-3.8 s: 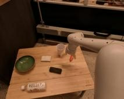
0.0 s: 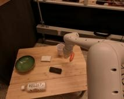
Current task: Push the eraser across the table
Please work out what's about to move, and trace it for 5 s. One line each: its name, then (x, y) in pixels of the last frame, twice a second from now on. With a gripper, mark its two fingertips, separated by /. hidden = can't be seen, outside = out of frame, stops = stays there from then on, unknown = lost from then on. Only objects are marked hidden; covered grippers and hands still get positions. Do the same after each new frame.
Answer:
robot's right gripper: (63, 57)/(67, 57) (57, 61)/(66, 61) (59, 62)/(61, 62) (57, 63)/(57, 64) (55, 65)/(55, 65) (54, 65)/(55, 65) (56, 64)/(57, 64) (57, 64)/(58, 64) (58, 64)/(58, 64) (57, 65)/(57, 65) (57, 66)/(57, 66)

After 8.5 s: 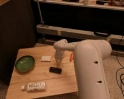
black eraser: (55, 70) (55, 70) (55, 70) (55, 70) (55, 70) (55, 70) (55, 71) (55, 73) (54, 74) (54, 75) (53, 78)
robot's right gripper: (57, 62)/(58, 62) (58, 61)/(58, 61) (58, 62)/(59, 62) (58, 63)/(58, 63) (57, 64)/(58, 64) (57, 66)/(58, 66) (56, 67)/(57, 67) (56, 68)/(57, 68) (55, 70)/(56, 69) (54, 71)/(55, 71) (53, 74)/(54, 73)

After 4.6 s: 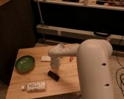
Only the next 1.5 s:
black eraser: (53, 76) (53, 79) (52, 82) (52, 83)
robot's right gripper: (54, 71)/(55, 71) (53, 75)/(53, 74) (52, 78)/(53, 77) (52, 79)/(52, 78)

